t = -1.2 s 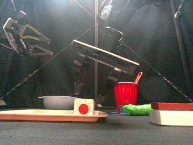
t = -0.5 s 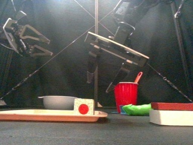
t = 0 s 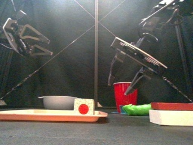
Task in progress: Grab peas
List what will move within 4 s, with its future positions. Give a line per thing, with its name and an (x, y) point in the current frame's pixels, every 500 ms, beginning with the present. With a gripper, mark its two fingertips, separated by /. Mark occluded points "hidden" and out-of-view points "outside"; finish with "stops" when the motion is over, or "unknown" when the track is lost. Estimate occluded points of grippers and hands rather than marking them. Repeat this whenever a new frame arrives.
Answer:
robot's right gripper: (109, 80)/(128, 91) (118, 70)/(133, 83) (122, 69)/(135, 79) (124, 65)/(135, 72) (129, 69)/(134, 74) (136, 89)/(135, 89) (139, 103)/(137, 100) (141, 110)/(139, 106) (141, 110)/(139, 107)

